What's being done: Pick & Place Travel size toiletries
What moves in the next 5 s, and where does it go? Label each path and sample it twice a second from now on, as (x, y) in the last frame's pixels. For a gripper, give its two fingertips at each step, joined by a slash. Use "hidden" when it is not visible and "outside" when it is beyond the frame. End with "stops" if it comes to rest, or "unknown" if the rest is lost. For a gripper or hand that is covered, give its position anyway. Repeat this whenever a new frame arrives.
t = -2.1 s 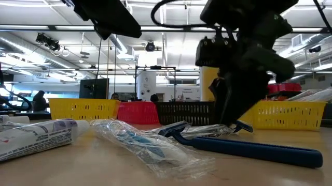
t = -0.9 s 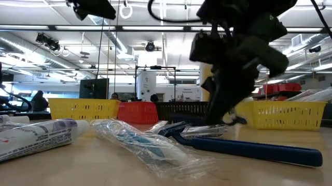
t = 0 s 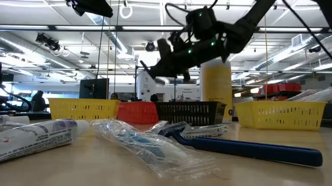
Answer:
blue disposable razor: (152, 73) (144, 93) hidden hidden hidden hidden hidden hidden hidden hidden hidden
robot's left gripper: (112, 15)/(112, 12) (112, 15)/(112, 12) (112, 15)/(112, 12) (112, 16)/(112, 12) (112, 16)/(113, 13) outside outside (132, 6)/(132, 2) (132, 6)/(132, 3) (132, 6)/(132, 3) (128, 7)/(128, 3)
robot's right gripper: (148, 73)/(150, 74) (141, 92)/(143, 93) (144, 98)/(150, 99) (209, 73)/(210, 77) (290, 74)/(286, 77) (292, 75)/(288, 79) (266, 70)/(263, 76) (188, 53)/(190, 61) (189, 96)/(191, 98) (172, 74)/(174, 77) (154, 65)/(157, 69)

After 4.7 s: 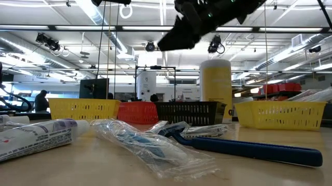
plastic-wrapped toothbrush: (190, 131) (190, 131) (190, 131) (190, 131) (190, 131) (189, 132) (188, 130) (185, 127) (182, 124) (173, 117) (153, 98)
robot's left gripper: (130, 2)/outside (124, 14)/(124, 11) (125, 23)/(124, 18) (132, 38)/(130, 34) (131, 39)/(129, 35) (132, 39)/(129, 36) (132, 39)/(129, 36) (132, 39)/(129, 36) (132, 39)/(130, 35) (136, 63)/(136, 59) (152, 86)/(154, 75)
robot's right gripper: (158, 47)/(160, 51) (155, 69)/(157, 73) (214, 63)/(202, 74) (229, 86)/(215, 95) (232, 98)/(219, 105) (222, 131)/(208, 132) (215, 129)/(205, 133) (211, 133)/(207, 134) (205, 122)/(202, 124) (201, 118)/(199, 120) (180, 99)/(179, 101)

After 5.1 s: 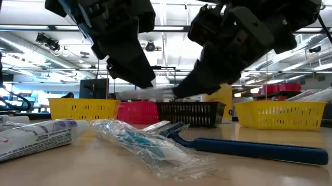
plastic-wrapped toothbrush: (149, 94) (136, 87) (122, 80) (112, 74) hidden hidden hidden hidden hidden hidden hidden
robot's left gripper: (152, 89)/(153, 78) (153, 89)/(153, 81) (156, 89)/(157, 87) (115, 80)/(115, 80) (104, 91)/(105, 91) (92, 115)/(92, 116) (96, 109)/(96, 110) (108, 61)/(108, 57) (114, 54)/(112, 49) (122, 56)/(121, 51) (125, 49)/(123, 43)
robot's right gripper: (175, 93)/(174, 95) (162, 78)/(162, 81) (163, 81)/(163, 85) (162, 90)/(165, 96) (165, 91)/(166, 99) (168, 94)/(168, 101) (178, 107)/(177, 113) (180, 94)/(173, 103) (280, 112)/(245, 119) outside outside

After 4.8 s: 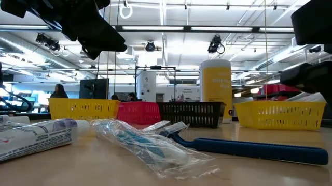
blue disposable razor: (244, 147) (244, 147) (244, 147) (244, 147) (244, 147) (244, 147) (244, 147) (244, 147) (244, 147) (241, 146) (236, 145)
white toothpaste tube: hidden (326, 130) (218, 84) (183, 84) hidden hidden hidden hidden hidden hidden hidden
robot's left gripper: (125, 49)/(123, 43) (125, 49)/(123, 43) (125, 49)/(123, 43) (125, 49)/(123, 43) (125, 49)/(123, 44) (125, 49)/(123, 44) (123, 49)/(120, 42) (121, 31)/(117, 23) (122, 33)/(116, 19) stops
robot's right gripper: outside outside (218, 91)/(211, 92) (174, 87)/(176, 87) (193, 112)/(195, 111) (188, 110)/(191, 108) (180, 89)/(180, 91) (218, 85)/(209, 96) (232, 66)/(217, 83) (233, 146)/(220, 142) (231, 154)/(222, 152)

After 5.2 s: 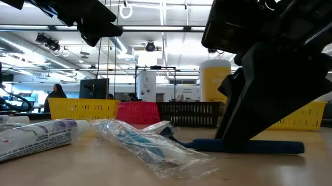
blue disposable razor: (231, 144) (219, 133) (197, 92) (171, 67) (156, 47) (157, 15) (158, 2) (157, 3) (155, 5) (151, 8) (147, 10)
robot's left gripper: (122, 33)/(115, 19) (122, 33)/(115, 20) (122, 33)/(116, 19) (124, 35)/(119, 22) (125, 49)/(129, 39) (145, 18)/(148, 6) (147, 6)/outside (146, 3)/outside outside outside (151, 0)/outside
robot's right gripper: (230, 157)/(222, 154) (222, 151)/(218, 150) (188, 84)/(188, 84) (165, 75)/(166, 75) (151, 59)/(153, 60) (153, 11)/(154, 14) outside/(151, 1) (151, 3)/(152, 6) outside/(151, 3) (143, 4)/(144, 8) (143, 5)/(144, 8)

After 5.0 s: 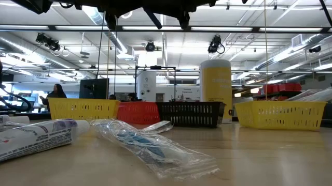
blue disposable razor: (147, 10) (143, 26) (137, 75) hidden hidden hidden hidden hidden hidden hidden hidden
robot's left gripper: (151, 0)/outside (150, 22)/(151, 20) (144, 71)/(145, 71) (141, 99)/(141, 100) (143, 99)/(143, 103) (152, 80)/(152, 85) (130, 27)/(128, 23) (121, 37)/(117, 28) (129, 32)/(126, 23) (125, 40)/(122, 31) (125, 40)/(122, 30)
robot's right gripper: (143, 5)/(144, 8) (152, 27)/(156, 32) (171, 54)/(177, 57) (172, 55)/(178, 58) (173, 55)/(178, 58) (175, 56)/(178, 60) (179, 54)/(182, 61) (178, 58)/(175, 67) (161, 92)/(153, 91) (166, 130)/(156, 126) (169, 135)/(164, 133)

